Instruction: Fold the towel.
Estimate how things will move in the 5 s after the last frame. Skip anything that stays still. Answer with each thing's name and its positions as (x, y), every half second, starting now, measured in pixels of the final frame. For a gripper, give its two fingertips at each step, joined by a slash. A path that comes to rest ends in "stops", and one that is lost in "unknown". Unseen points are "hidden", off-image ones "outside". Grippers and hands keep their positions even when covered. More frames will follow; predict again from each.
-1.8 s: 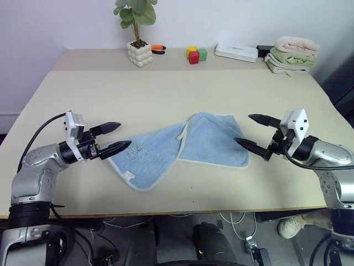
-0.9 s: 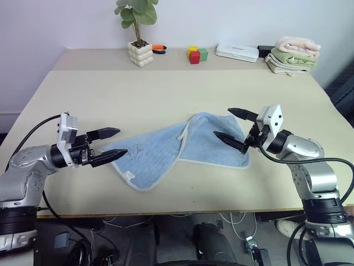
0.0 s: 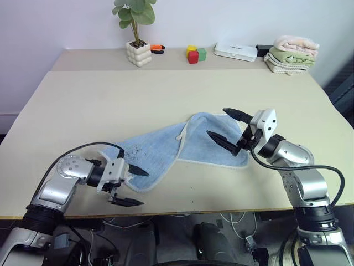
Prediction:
light blue towel: (176, 148) (175, 147) (180, 144) (182, 144) (182, 144) (179, 138) (173, 127) (168, 95) (162, 84) (167, 125) (169, 143)
left gripper: (149, 175)/(144, 203) (147, 181)/(149, 187) (130, 153)/(131, 155) (123, 144)/(124, 146) (125, 145)/(125, 147) (117, 130)/(118, 131) (105, 104)/(106, 106) (92, 70)/(94, 72) (90, 64)/(91, 65) (92, 117)/(93, 119) (91, 142)/(91, 143)
right gripper: (222, 109)/(206, 131) (227, 103)/(209, 124) (235, 105)/(216, 117) (236, 108)/(217, 116) (228, 113)/(220, 119) (231, 108)/(229, 111) (241, 94)/(240, 96) (251, 66)/(250, 68) (251, 65)/(249, 67) (249, 127)/(249, 129) (252, 146)/(251, 148)

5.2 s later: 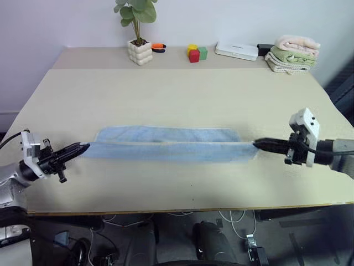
light blue towel: (169, 144) (169, 138) (169, 137) (169, 139) stops
left gripper: (90, 144)/(90, 145) (98, 125)/(100, 126) (101, 120)/(102, 121) (91, 113)/(98, 117) (76, 104)/(93, 109) (96, 109)/(107, 112) (116, 113)/(121, 115) (117, 116)/(118, 117) (98, 115)/(100, 116) (103, 105)/(116, 114) (118, 109)/(126, 126)
right gripper: (253, 142)/(253, 144) (247, 119)/(246, 121) (241, 120)/(241, 122) (245, 113)/(238, 120) (249, 105)/(234, 119) (237, 113)/(228, 122) (226, 122)/(221, 126) (227, 127)/(225, 128) (240, 127)/(238, 128) (244, 132)/(231, 131) (241, 154)/(236, 146)

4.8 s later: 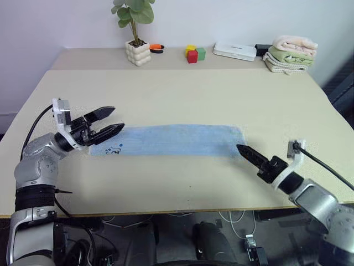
light blue towel: (169, 140) (169, 140) (169, 140) (181, 140) (182, 140) (176, 140) (169, 139) (166, 140) stops
left gripper: (115, 108)/(124, 124) (123, 110)/(129, 129) (122, 112)/(128, 130) (119, 113)/(127, 131) (119, 112)/(127, 130) (118, 112)/(127, 130) stops
right gripper: (241, 149)/(236, 145) (242, 162)/(235, 148) (236, 150)/(233, 144) (248, 142)/(247, 140) (239, 133)/(237, 133) (214, 136)/(212, 137) (187, 141)/(185, 143) (184, 125)/(176, 139) (207, 110)/(193, 131) (210, 109)/(199, 132) (201, 101)/(189, 124)

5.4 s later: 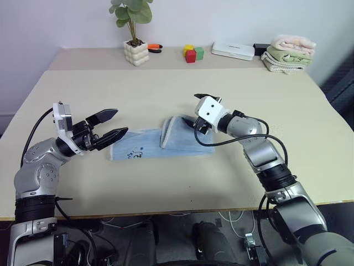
left gripper: (118, 110)/(128, 128) (120, 110)/(130, 128) (122, 118)/(130, 137) (126, 127)/(132, 149) (127, 127)/(132, 149) (127, 127)/(133, 148) (128, 126)/(133, 147) (128, 125)/(134, 146) stops
right gripper: (194, 95)/(181, 117) (185, 117)/(175, 140) (191, 127)/(181, 150) (191, 127)/(183, 151) (192, 132)/(187, 149) (197, 139)/(196, 142) (200, 140)/(198, 152) (205, 136)/(199, 161) (188, 127)/(185, 136) (185, 124)/(184, 126) (189, 127)/(188, 129)

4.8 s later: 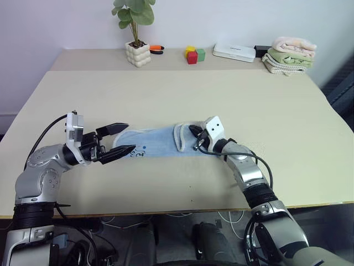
left gripper: (129, 125)/(136, 146) (128, 124)/(136, 145) (119, 122)/(132, 136) (117, 125)/(129, 134) (120, 132)/(130, 134) (123, 135)/(130, 134) (124, 134)/(126, 132) (117, 134)/(124, 130) (121, 136)/(124, 135) (118, 133)/(120, 132) (113, 134)/(115, 133)
right gripper: (190, 125)/(189, 127) (187, 130)/(186, 131) (175, 139)/(174, 141) (175, 138)/(174, 140) (174, 137)/(173, 139) (174, 137)/(173, 138) (174, 136)/(173, 138) (173, 136)/(171, 137) stops

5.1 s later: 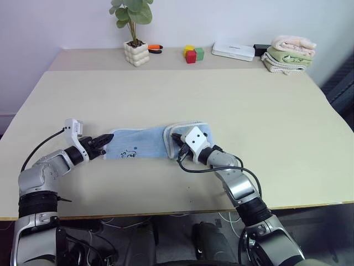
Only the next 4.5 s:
light blue towel: (159, 142) (159, 142) (159, 142) (159, 142) (160, 142) (161, 142) (162, 141) (168, 140) (182, 137) (194, 135)
left gripper: (112, 135)/(114, 134) (97, 122)/(112, 122) (94, 121)/(105, 118) (96, 147)/(102, 138) (100, 165)/(104, 151) (110, 159)/(112, 146) (118, 151)/(119, 143) (137, 143)/(138, 140) (176, 138)/(177, 136) (213, 137)/(215, 136)
right gripper: (172, 134)/(171, 135) (171, 132)/(170, 134) (174, 126)/(169, 138) (177, 123)/(167, 148) (175, 126)/(166, 150) (176, 124)/(166, 148) (182, 120)/(171, 143) (199, 117)/(187, 137) (220, 119)/(208, 139) (238, 122)/(226, 140)

